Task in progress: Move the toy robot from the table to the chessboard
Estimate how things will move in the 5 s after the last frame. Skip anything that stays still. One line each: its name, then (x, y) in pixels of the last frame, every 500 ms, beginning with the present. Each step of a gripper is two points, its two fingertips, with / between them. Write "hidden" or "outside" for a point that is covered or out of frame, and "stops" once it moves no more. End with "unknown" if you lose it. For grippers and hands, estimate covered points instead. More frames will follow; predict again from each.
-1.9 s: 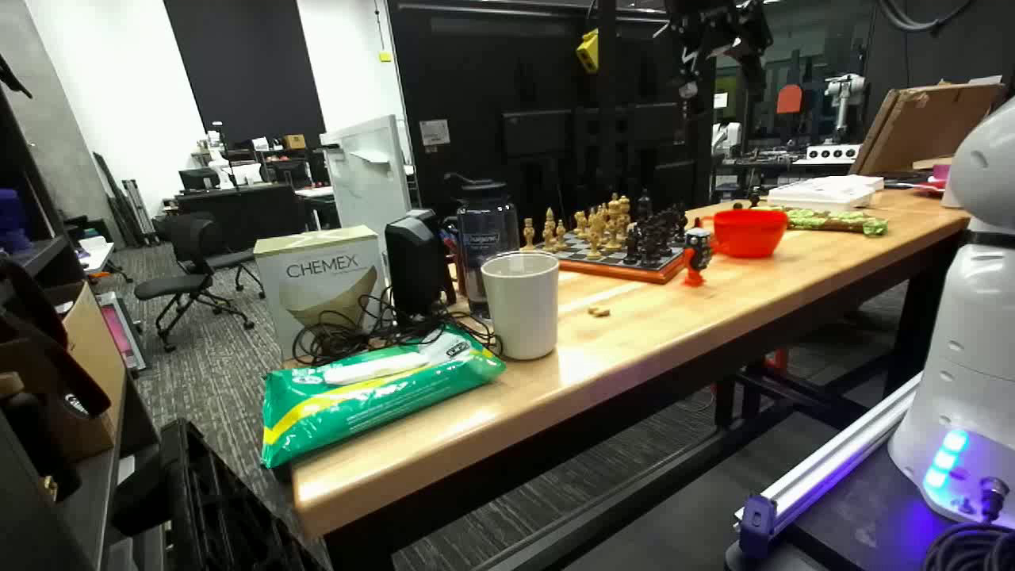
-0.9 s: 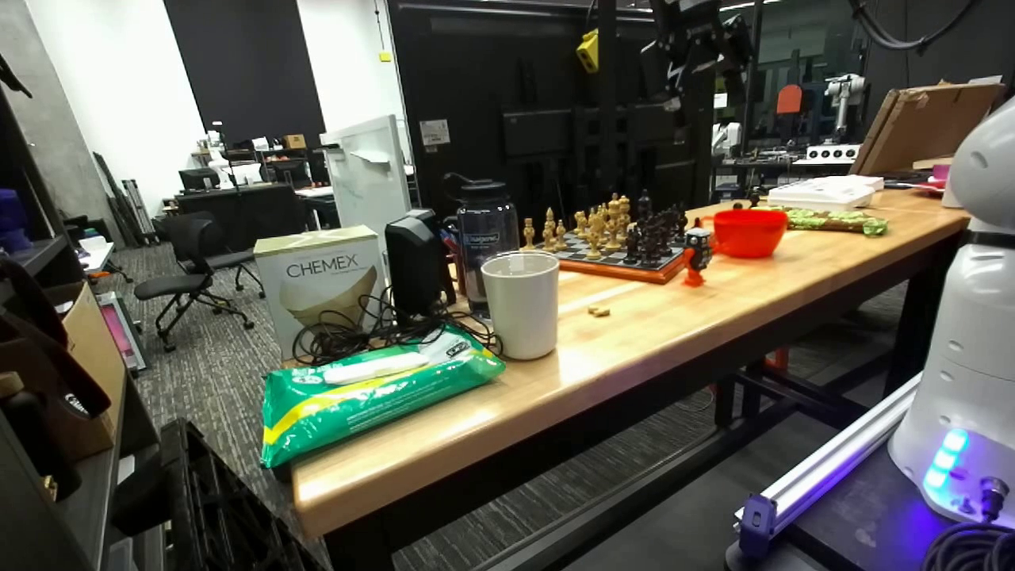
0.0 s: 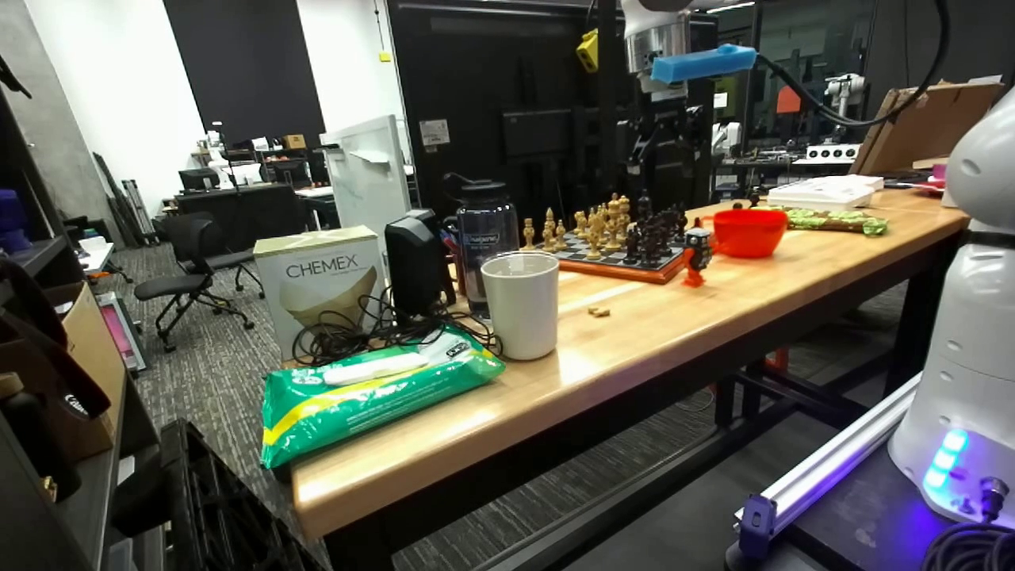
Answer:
gripper: (689, 179)/(644, 190) (700, 196)/(663, 207) (702, 200)/(674, 216) (701, 199)/(674, 215) (694, 192)/(667, 208) (708, 206)/(681, 221) (714, 226)/(686, 236) (719, 240)/(692, 250) (710, 245)/(694, 251) (705, 244)/(694, 249) (705, 238)/(694, 242)

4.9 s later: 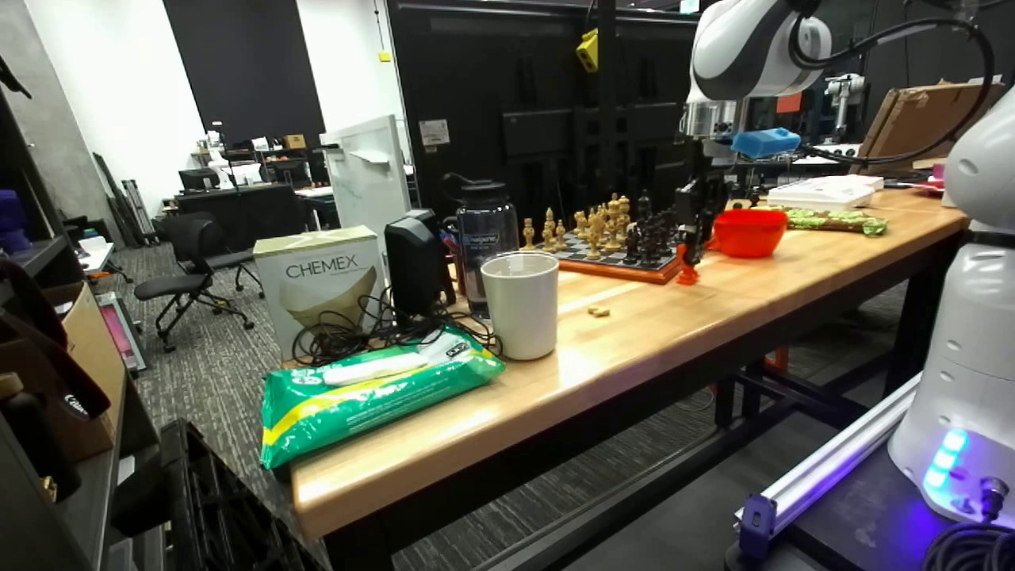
small toy robot with orange base: (688, 252) (692, 227) (696, 201) (697, 182) (687, 185) (679, 191) (677, 199) (676, 206) (676, 214) (676, 224) (676, 224)
gripper: (704, 242)/(693, 246) (716, 213)/(704, 216) (724, 179)/(711, 183) (714, 169)/(703, 174) (700, 171)/(691, 177) (693, 177)/(686, 183) (688, 186)/(682, 191) (686, 195)/(680, 199) (689, 201)/(683, 205) (689, 212)/(683, 216) (690, 208)/(680, 214)

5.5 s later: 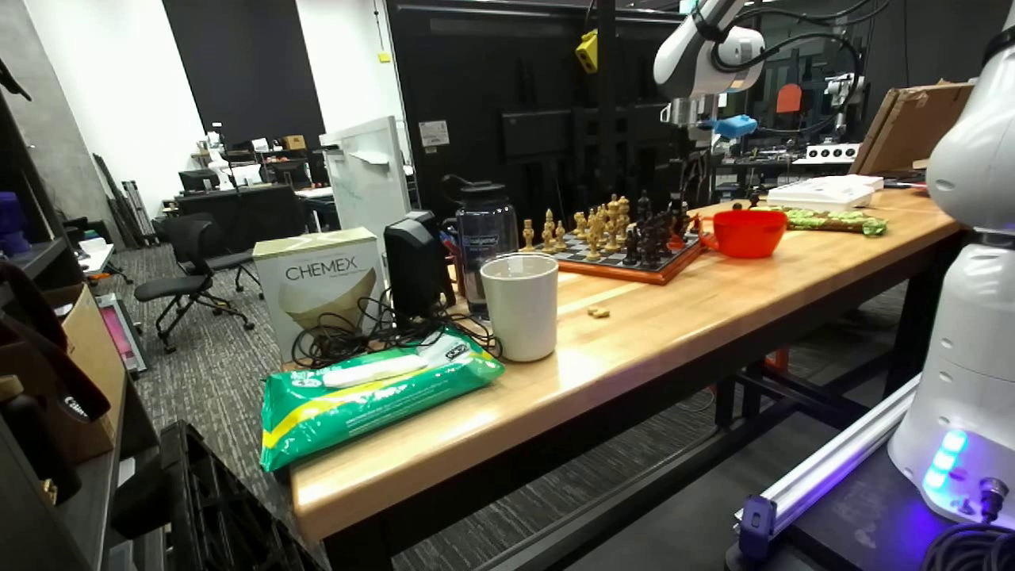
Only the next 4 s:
gripper: (693, 200)/(679, 209) (696, 193)/(683, 204) (699, 189)/(690, 202) (703, 191)/(698, 207) (699, 196)/(697, 216) (685, 182)/(681, 204) stops

